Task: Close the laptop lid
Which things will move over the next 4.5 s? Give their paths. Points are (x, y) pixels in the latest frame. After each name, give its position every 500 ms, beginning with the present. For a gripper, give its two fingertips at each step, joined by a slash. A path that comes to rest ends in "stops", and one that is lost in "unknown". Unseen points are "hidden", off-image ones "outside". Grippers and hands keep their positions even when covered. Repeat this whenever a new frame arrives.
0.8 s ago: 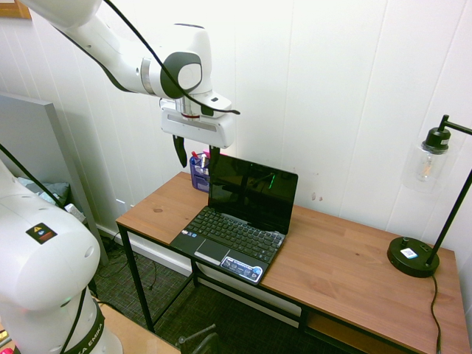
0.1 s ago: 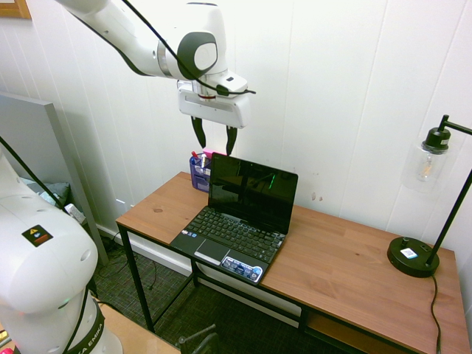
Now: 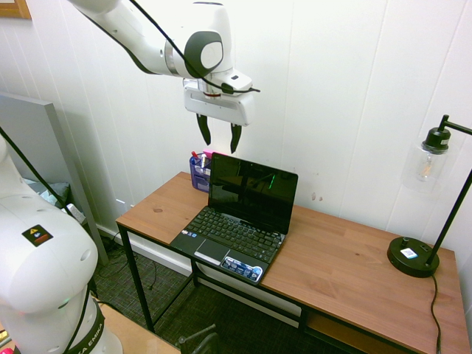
black laptop: (239, 218) (239, 218) (239, 218) (239, 218) (239, 219) (238, 219) (238, 219) (236, 223) (233, 229) (229, 240)
gripper: (233, 151)/(210, 143) (251, 151)/(231, 142) (262, 161)/(245, 151) (264, 165)/(247, 155) (257, 166)/(247, 160) (248, 172)/(245, 170) (246, 177)/(246, 177) (237, 186)/(237, 186) (230, 196)/(230, 196) (217, 216)/(217, 216)

